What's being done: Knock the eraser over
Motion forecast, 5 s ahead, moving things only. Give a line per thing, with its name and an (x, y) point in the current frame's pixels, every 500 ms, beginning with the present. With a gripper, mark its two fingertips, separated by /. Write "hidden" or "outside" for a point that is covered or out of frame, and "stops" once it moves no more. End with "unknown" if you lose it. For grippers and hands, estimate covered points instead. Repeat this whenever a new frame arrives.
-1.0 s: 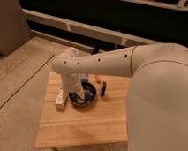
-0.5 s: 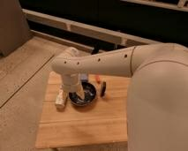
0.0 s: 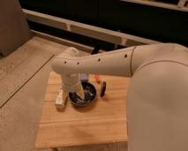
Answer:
robot's right gripper: (65, 100)/(84, 98) (65, 100)/(84, 98) (65, 100)/(84, 98) (65, 98)/(83, 95) (64, 93)/(81, 89) (66, 94)/(82, 90) (71, 91)/(87, 87) (74, 90)/(90, 86) (79, 89)/(95, 86) (84, 86)/(99, 83) (84, 89)/(99, 86)

